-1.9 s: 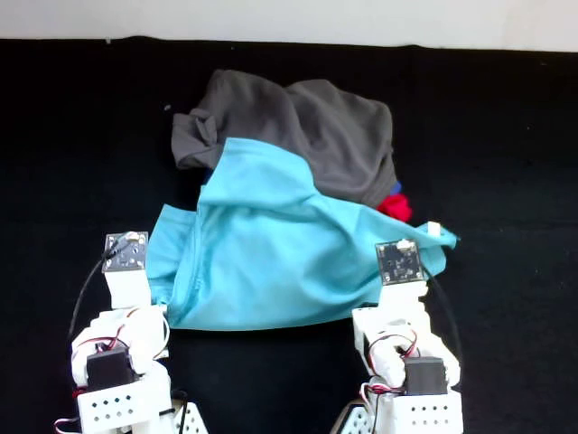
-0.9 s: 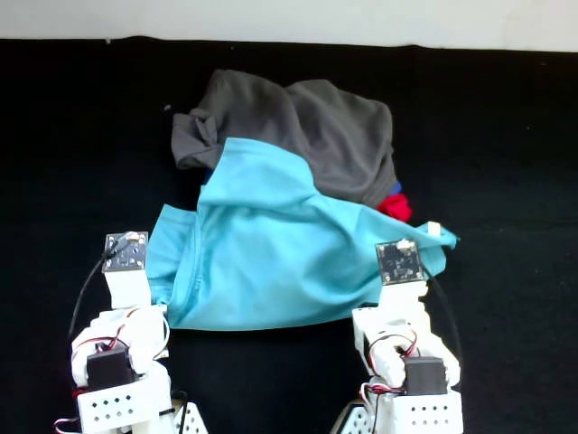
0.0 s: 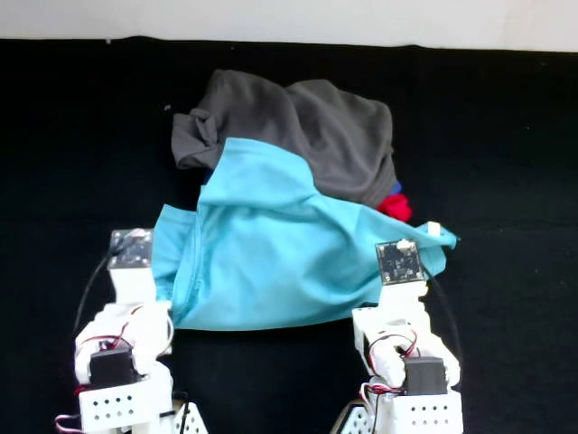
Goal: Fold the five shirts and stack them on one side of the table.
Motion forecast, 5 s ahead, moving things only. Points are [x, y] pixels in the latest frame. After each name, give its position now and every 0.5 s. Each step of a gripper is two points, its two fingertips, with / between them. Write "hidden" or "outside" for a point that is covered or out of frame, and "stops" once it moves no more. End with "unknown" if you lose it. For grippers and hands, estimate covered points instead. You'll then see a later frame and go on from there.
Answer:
turquoise shirt: [275, 250] [275, 250] [275, 250] [274, 251] [244, 255] [238, 259] stops
left gripper: [148, 307]/[159, 307] [170, 271]/[212, 258] [196, 253]/[253, 249] [214, 249]/[281, 256] [144, 260]/[164, 263] outside outside [181, 290]/[218, 307] [199, 291]/[223, 303] [209, 293]/[229, 303] [167, 278]/[223, 290]
right gripper: [387, 303]/[395, 303] [387, 303]/[395, 303] [387, 303]/[395, 303] [387, 303]/[395, 303] [387, 303]/[395, 303] [387, 303]/[395, 303] [387, 303]/[395, 303] [387, 303]/[395, 303] [386, 292]/[394, 292] [388, 268]/[397, 268] [381, 285]/[396, 280]

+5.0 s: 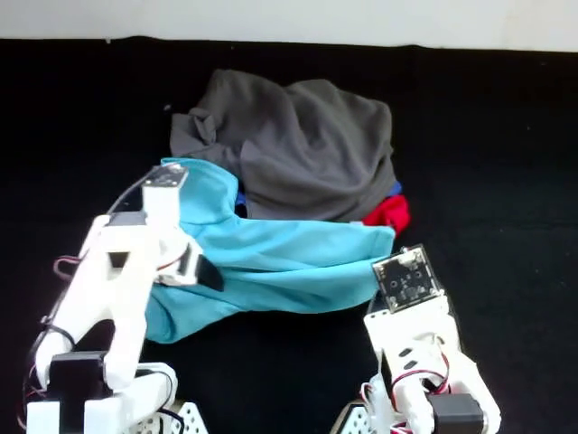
turquoise shirt: [238, 260] [236, 264] [236, 264] [221, 264] [206, 264] [104, 270] [102, 278] [101, 284] [101, 284] [94, 286] [83, 294]
red shirt: [310, 235] [307, 239] [307, 239] [299, 241] [292, 243] [282, 248] [279, 248] [276, 248] [276, 250] [248, 250] [139, 244]
royal blue shirt: [300, 181] [300, 183] [300, 183] [299, 184] [297, 185] [294, 187] [294, 187] [294, 187] [294, 187] [292, 190] [290, 193]
left gripper: [167, 278]/[223, 290] [77, 295]/[98, 301] [52, 271]/[81, 282] [111, 263]/[130, 270] [170, 255]/[179, 259] outside outside [64, 229]/[130, 230] [174, 259]/[222, 272] [125, 257]/[141, 262] outside
right gripper: [381, 285]/[396, 280] [453, 257]/[508, 251] [459, 262]/[526, 260] [455, 269]/[523, 269] [452, 276]/[520, 277] [453, 269]/[515, 267] [453, 270]/[513, 268] [452, 272]/[508, 271] stops

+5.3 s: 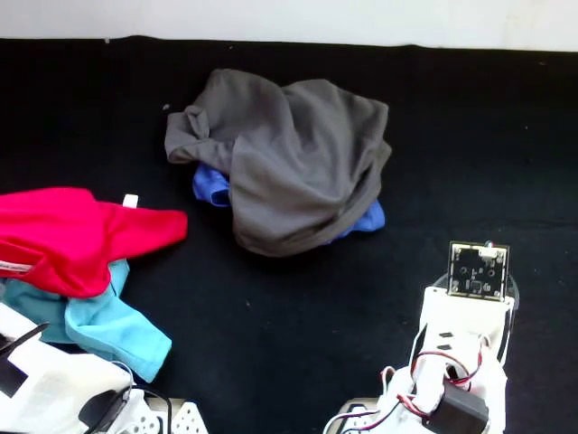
red shirt: [63, 239] [37, 248] [41, 251] [40, 253] [40, 253] [40, 253] [40, 253] hidden hidden hidden hidden
gray shirt: [284, 159] [284, 159] [284, 159] [284, 159] [283, 160] [263, 164] [181, 168] [93, 200] [50, 212] [50, 211] [50, 206]
royal blue shirt: [288, 195] [288, 195] [288, 195] [288, 195] [288, 197] [267, 207] [171, 239] [79, 277] [36, 288] [36, 286] [28, 284]
left gripper: outside outside outside [144, 208]/[199, 212] [236, 212]/[274, 218] [217, 213]/[228, 216] [93, 163]/[101, 166] outside outside outside outside
right gripper: [452, 273]/[506, 272] [452, 273]/[506, 272] [452, 273]/[506, 272] [452, 273]/[506, 272] [452, 273]/[506, 272] [452, 273]/[506, 272] [454, 270]/[511, 268] [460, 243]/[524, 239] [418, 191]/[481, 186] [396, 197]/[451, 190] [389, 197]/[439, 190]

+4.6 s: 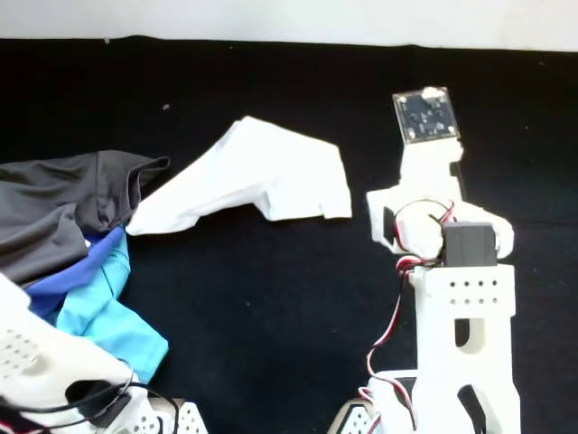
turquoise shirt: [79, 305] [75, 301] [69, 298] [63, 297] stops
gray shirt: [50, 211] [50, 204] [46, 201] [42, 202] [44, 205] stops
royal blue shirt: [36, 286] [26, 283] [16, 281] stops
white printed shirt: [254, 177] [254, 177] [254, 177] [254, 177] [256, 177] [292, 173] [364, 175] [421, 192] [425, 192] [406, 188] [405, 195]
left gripper: outside outside [45, 269]/[90, 274] outside [33, 230]/[74, 223] [103, 224]/[144, 225] [134, 218]/[168, 220] [135, 208]/[172, 207] [162, 218]/[197, 222] [217, 237]/[250, 249] [292, 252]/[323, 266]
right gripper: [395, 199]/[447, 192] [388, 196]/[437, 189] [354, 193]/[398, 184] [309, 188]/[342, 178] [325, 175]/[342, 171] [383, 145]/[391, 144] [456, 105]/[467, 105] [512, 78]/[527, 75] [503, 61]/[517, 59] [471, 69]/[482, 69] [471, 106]/[481, 107]

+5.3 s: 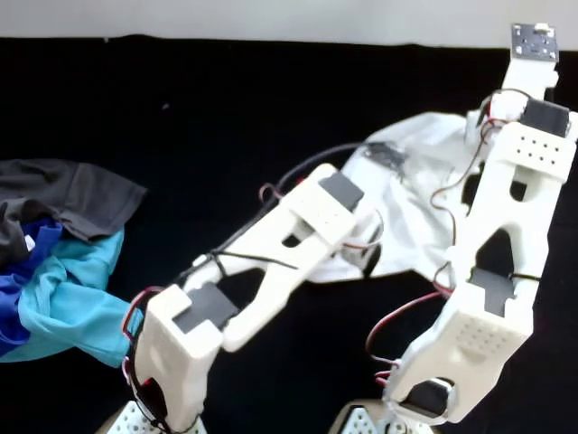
white printed shirt: [405, 199] [384, 200] [330, 202] [296, 212] [305, 211] [305, 213] [302, 214] [294, 215] [301, 209] [331, 195] [335, 205]
left gripper: [336, 260]/[367, 277] [298, 241]/[306, 246] [231, 211]/[240, 215] [184, 225]/[192, 229] [206, 246]/[217, 251] [215, 265]/[236, 274] [212, 260]/[222, 265] [190, 258]/[199, 263] [187, 232]/[196, 235] [181, 174]/[189, 178] [192, 199]/[202, 205]
right gripper: [471, 128]/[480, 130] [459, 134]/[468, 136] [412, 135]/[421, 135] [386, 157]/[395, 156] [387, 154]/[396, 153] [387, 154]/[396, 153] [386, 154]/[395, 153] [385, 155]/[394, 154] [418, 147]/[427, 146] [475, 104]/[487, 103] [464, 124]/[476, 123]

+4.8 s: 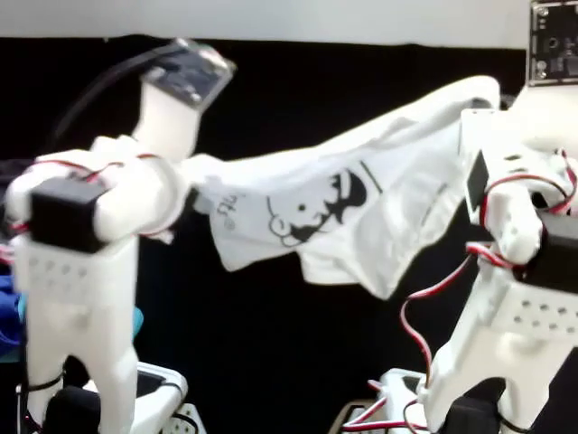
white printed shirt: [343, 194] [324, 220] [314, 230] [314, 230] [315, 228] [325, 215] [325, 176] [334, 181] [351, 214] [343, 237] [336, 259]
left gripper: [187, 174]/[195, 178] [199, 237]/[212, 247] [194, 260]/[211, 271] [195, 263]/[212, 273] [196, 250]/[204, 256] [175, 201]/[183, 205] [103, 163]/[111, 168] [89, 164]/[97, 169] [87, 176]/[96, 181] [70, 191]/[80, 198] [53, 205]/[65, 214]
right gripper: [486, 97]/[499, 96] [432, 165]/[442, 164] [411, 192]/[420, 192] [410, 192]/[419, 192] [417, 189]/[426, 189] [445, 157]/[457, 155] [492, 75]/[510, 68] [523, 81]/[543, 71] [542, 148]/[562, 141] [543, 165]/[564, 158] [544, 182]/[566, 176]

